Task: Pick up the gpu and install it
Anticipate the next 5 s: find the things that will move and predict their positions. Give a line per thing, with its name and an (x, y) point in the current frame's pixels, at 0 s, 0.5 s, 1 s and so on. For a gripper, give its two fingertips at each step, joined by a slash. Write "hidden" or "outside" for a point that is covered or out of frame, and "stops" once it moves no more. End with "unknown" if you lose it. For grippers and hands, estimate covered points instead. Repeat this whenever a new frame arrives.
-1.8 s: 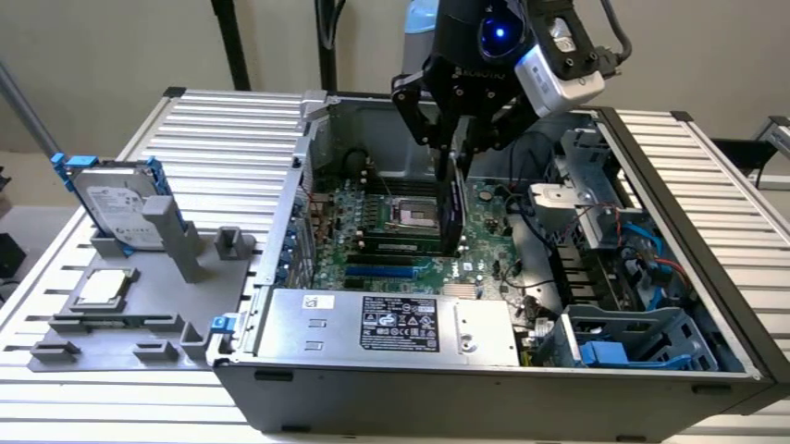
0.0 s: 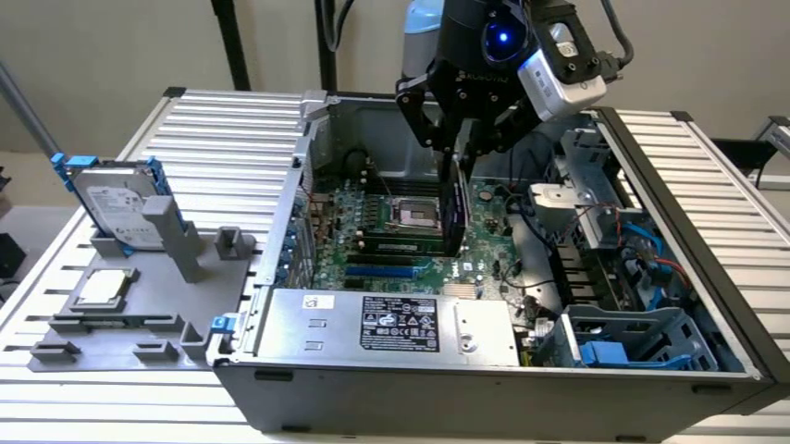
gripper: (462, 177)/(445, 177) (462, 177)/(445, 177) (462, 177)/(445, 178) (461, 177)/(445, 179) (461, 178)/(446, 180) (460, 179)/(446, 182) (460, 180)/(446, 184) (459, 182)/(447, 187) (459, 184)/(447, 190) (459, 186)/(448, 194) (458, 189)/(449, 197)

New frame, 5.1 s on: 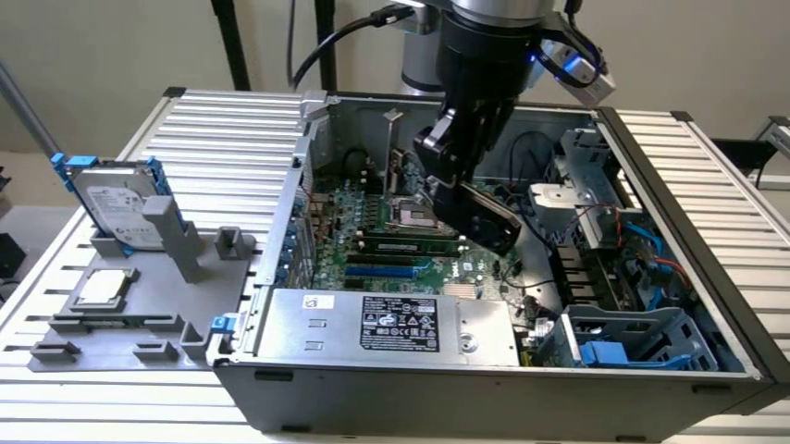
black graphics card: (449, 205) (448, 206) (448, 206) (448, 206) (448, 207) (447, 208) (446, 209) (441, 211) (419, 217) (402, 223) (388, 229)
gripper: (458, 190)/(449, 198) (458, 193)/(450, 201) (457, 195)/(451, 205) (457, 196)/(452, 206) (456, 197)/(453, 207) (455, 197)/(453, 208) (455, 198)/(454, 209) (447, 202)/(446, 213) (426, 208)/(426, 219) (407, 213)/(406, 224) (395, 218)/(393, 229)

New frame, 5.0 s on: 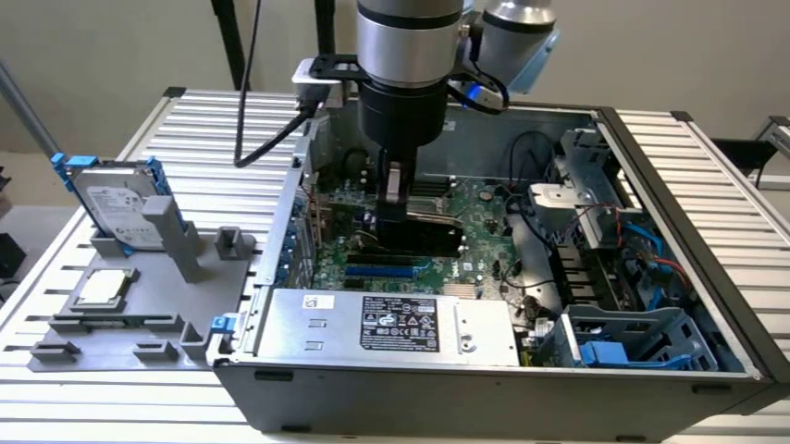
black graphics card: (388, 229) (388, 232) (388, 235) (387, 237) (385, 238) (384, 238) (382, 238) (381, 240) (379, 242) stops
gripper: (395, 218)/(393, 229) (394, 224)/(393, 235) (393, 228)/(393, 239) (392, 229)/(392, 240) (390, 231)/(390, 242) (389, 230)/(389, 241) (388, 231)/(388, 242) (388, 234)/(387, 246) (386, 236)/(386, 247) stops

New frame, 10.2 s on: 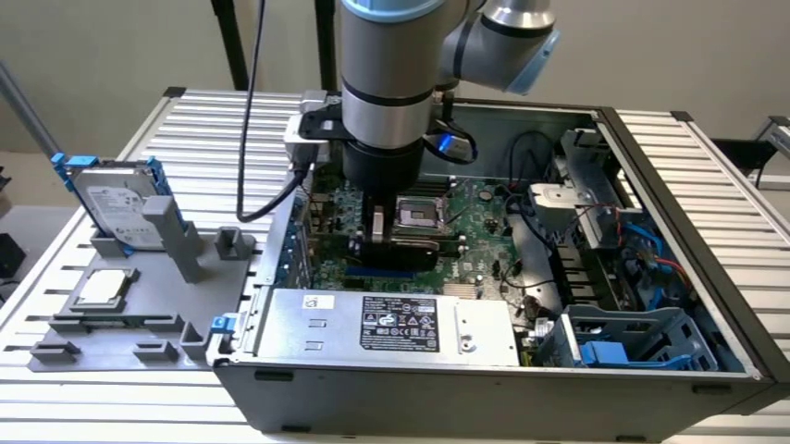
gripper: (377, 244)/(376, 255) (378, 245)/(378, 256) (378, 247)/(377, 258) (377, 249)/(377, 260) (377, 251)/(376, 262) (377, 252)/(376, 263) (377, 249)/(376, 265) (376, 246)/(376, 262) (376, 235)/(376, 252) (376, 229)/(376, 243) (368, 235)/(368, 236)

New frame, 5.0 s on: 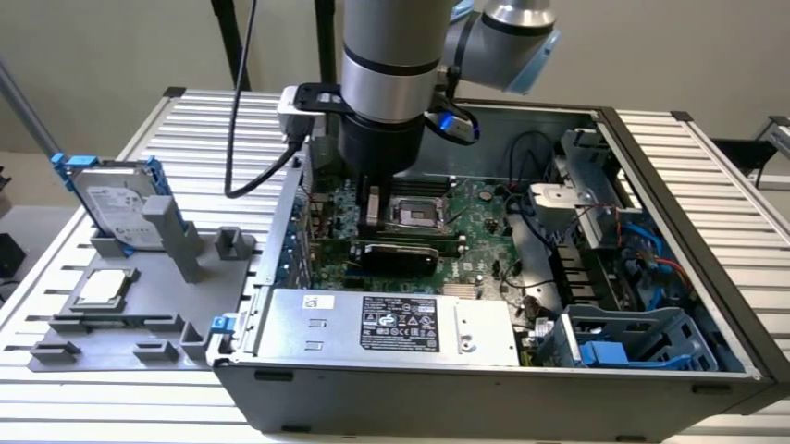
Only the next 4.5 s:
gripper: (368, 235)/(368, 236) (359, 235)/(359, 236) (348, 236)/(348, 236) (336, 234)/(336, 235) (328, 234)/(328, 234) (323, 234)/(323, 235) (319, 233)/(319, 233) stops

